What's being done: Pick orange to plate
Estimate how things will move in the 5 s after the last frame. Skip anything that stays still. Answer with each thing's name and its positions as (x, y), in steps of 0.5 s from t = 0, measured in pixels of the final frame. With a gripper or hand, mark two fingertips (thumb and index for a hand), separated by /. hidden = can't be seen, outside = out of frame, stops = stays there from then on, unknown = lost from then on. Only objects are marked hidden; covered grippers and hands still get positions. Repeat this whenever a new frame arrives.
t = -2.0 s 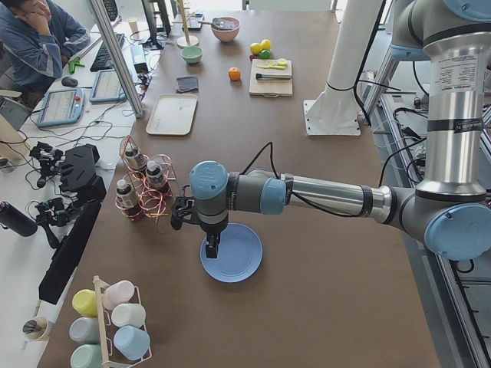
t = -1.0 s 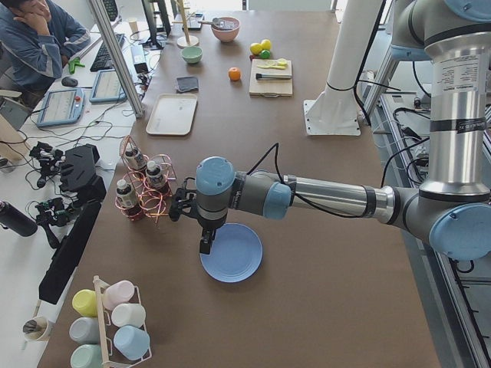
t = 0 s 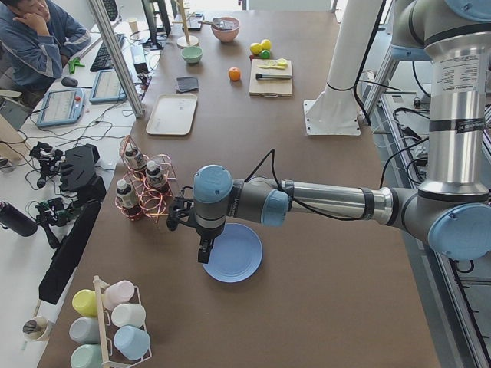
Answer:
blue plate: (231, 252) (231, 252) (231, 252) (231, 252) (231, 252) (231, 252) (231, 252) (231, 252) (231, 252) (229, 239) (227, 222)
hand on the left: (15, 18)/(22, 15) (21, 14)/(28, 10) (27, 12)/(34, 8) (32, 13)/(39, 9) (37, 14)/(44, 10) (40, 14)/(46, 10) (39, 12)/(43, 8) (39, 11)/(42, 7) (39, 11)/(41, 7) (41, 11)/(44, 7) (43, 11)/(47, 7)
hand on the right: (64, 57)/(61, 64) (49, 25)/(45, 26) (43, 10)/(37, 10) (51, 28)/(46, 30) (59, 46)/(56, 51) (64, 57)/(61, 64) stops
robot's left gripper: (205, 258)/(211, 231) (196, 258)/(204, 231) (183, 238)/(197, 214) (186, 277)/(200, 251) (210, 297)/(221, 271) (221, 300)/(231, 274) (221, 296)/(232, 271) (221, 293)/(230, 272) (221, 286)/(228, 272) (223, 280)/(226, 273) (223, 260)/(223, 259)
robot's right gripper: (240, 8)/(238, 1) (238, 10)/(236, 3) (236, 11)/(234, 4) (232, 24)/(231, 18) (233, 37)/(232, 31) stops

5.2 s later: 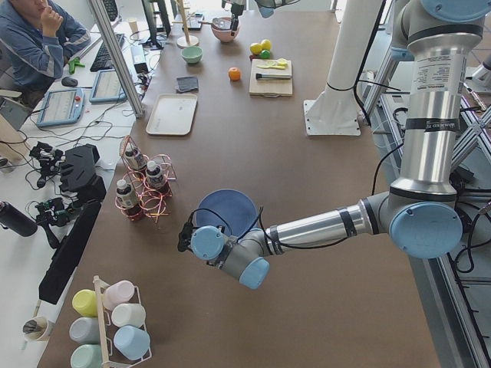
blue plate: (226, 216) (228, 183) (229, 150) (230, 117) (234, 115) (239, 114) stops
hand on the left: (44, 11)/(48, 7) (35, 12)/(40, 9) (25, 13)/(32, 11) (16, 14)/(25, 14) stops
robot's left gripper: (218, 247)/(218, 246) (211, 199)/(212, 199) (220, 160)/(220, 160) (227, 134)/(227, 133) (237, 126)/(237, 126) (240, 127)/(240, 127) (237, 130)/(238, 123) (224, 145)/(229, 130) (204, 184)/(212, 165) (195, 218)/(206, 197) (197, 223)/(208, 201)
robot's right gripper: (232, 38)/(232, 32) (232, 38)/(231, 32) (232, 39)/(232, 32) (232, 39)/(232, 33) (232, 39)/(232, 33) (232, 40)/(232, 34) (230, 45)/(230, 39) (226, 65)/(228, 60) (230, 75)/(232, 68) stops

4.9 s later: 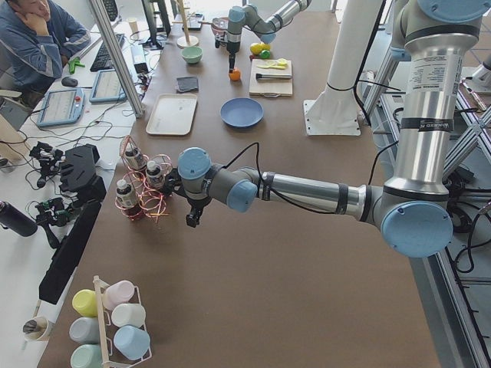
orange: (234, 74) (234, 74) (234, 73) (232, 71) (238, 79) (240, 88) (240, 98) (239, 108) stops
robot's right gripper: (231, 75)/(231, 66) (234, 79)/(234, 70) (234, 80)/(234, 72) (232, 75)/(232, 69) (233, 77)/(236, 71) (243, 99)/(246, 91) (237, 110)/(240, 102) (237, 113)/(240, 105) (238, 115)/(241, 107) (238, 115)/(241, 105) (222, 91)/(225, 82)

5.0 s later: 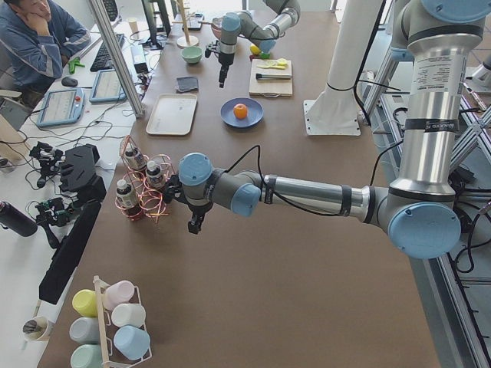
hand on the left: (17, 15)/(25, 15) (17, 15)/(25, 15) (17, 15)/(25, 15) (23, 17)/(21, 13) (26, 17)/(22, 11) (27, 16)/(24, 9) (30, 16)/(28, 7) (35, 16)/(35, 8) (42, 19)/(48, 16) (51, 43)/(57, 44) (55, 58)/(61, 62)
hand on the right: (64, 57)/(61, 63) (64, 57)/(61, 63) (64, 57)/(61, 63) (64, 57)/(62, 63) (59, 42)/(55, 46) (52, 22)/(46, 22) (51, 20)/(45, 19) (64, 58)/(62, 64) (63, 58)/(60, 64) (61, 57)/(58, 63) (59, 56)/(58, 62)
robot's left gripper: (198, 229)/(208, 206) (189, 249)/(204, 226) (195, 270)/(208, 244) (198, 271)/(210, 245) (201, 274)/(213, 247) (208, 279)/(218, 252) stops
robot's right gripper: (222, 88)/(224, 79) (221, 52)/(221, 44) (226, 26)/(225, 19) (239, 10)/(238, 3) (245, 11)/(244, 3) stops

